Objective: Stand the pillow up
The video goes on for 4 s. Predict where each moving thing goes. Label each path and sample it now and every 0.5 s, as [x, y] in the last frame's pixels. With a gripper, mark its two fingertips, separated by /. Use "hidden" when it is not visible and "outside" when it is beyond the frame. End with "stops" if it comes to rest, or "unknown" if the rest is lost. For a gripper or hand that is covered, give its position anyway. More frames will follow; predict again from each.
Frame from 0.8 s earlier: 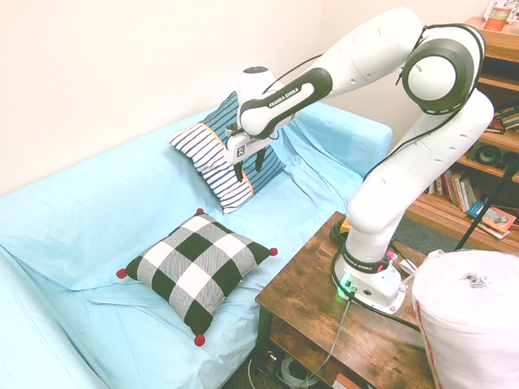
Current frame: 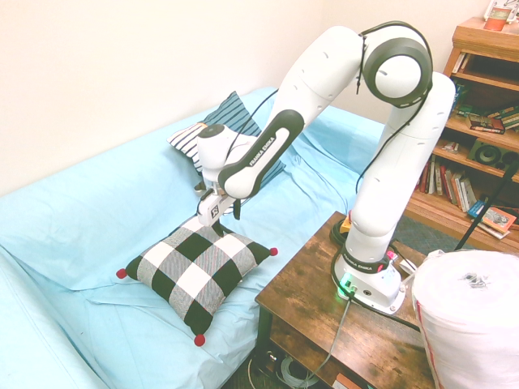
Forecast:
black and white checkered pillow: [197, 268] [199, 278] [197, 274] [195, 269] [189, 263] [179, 252] [154, 229] [137, 219] [134, 218]
robot gripper: [222, 237]/[238, 220] [225, 284]/[239, 263] [231, 294]/[246, 273] [233, 300]/[248, 279] [218, 292]/[234, 272] [197, 276]/[212, 257] [153, 234]/[171, 217] [130, 207]/[151, 192] [126, 201]/[147, 186]

